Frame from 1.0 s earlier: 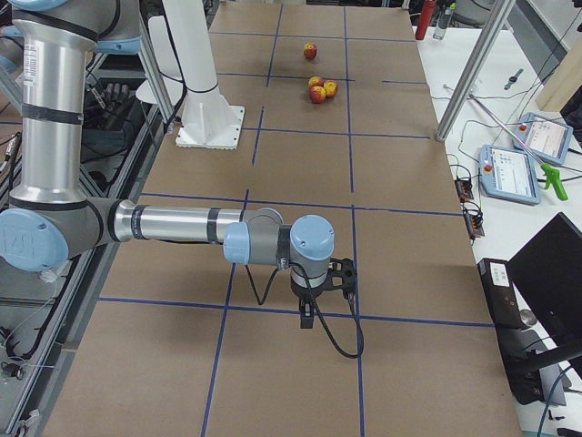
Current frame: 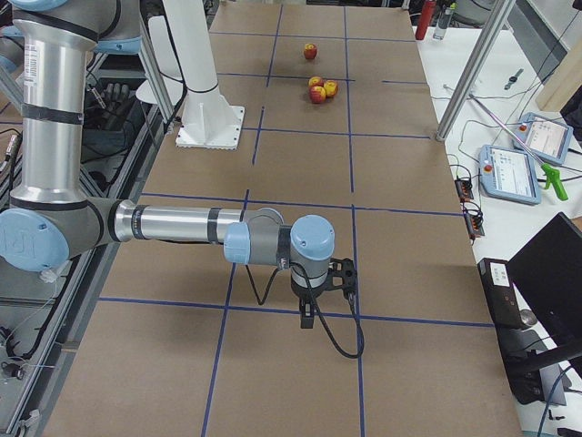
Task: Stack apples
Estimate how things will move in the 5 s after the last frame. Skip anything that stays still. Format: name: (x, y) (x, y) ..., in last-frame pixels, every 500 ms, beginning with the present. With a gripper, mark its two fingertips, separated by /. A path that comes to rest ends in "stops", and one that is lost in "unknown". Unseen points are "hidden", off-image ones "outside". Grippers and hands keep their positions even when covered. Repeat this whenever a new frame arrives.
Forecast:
red-yellow apple: (310, 51) (310, 51) (310, 51) (310, 51) (310, 51) (310, 51) (315, 52) (323, 54) (324, 62) (323, 71) (323, 78)
right gripper: outside outside outside (311, 48)/(312, 42) (309, 51)/(310, 45) (308, 55)/(309, 49) (312, 57)/(313, 52) (320, 59)/(321, 53) (321, 67)/(322, 61) (320, 76)/(321, 70) (320, 82)/(321, 76)

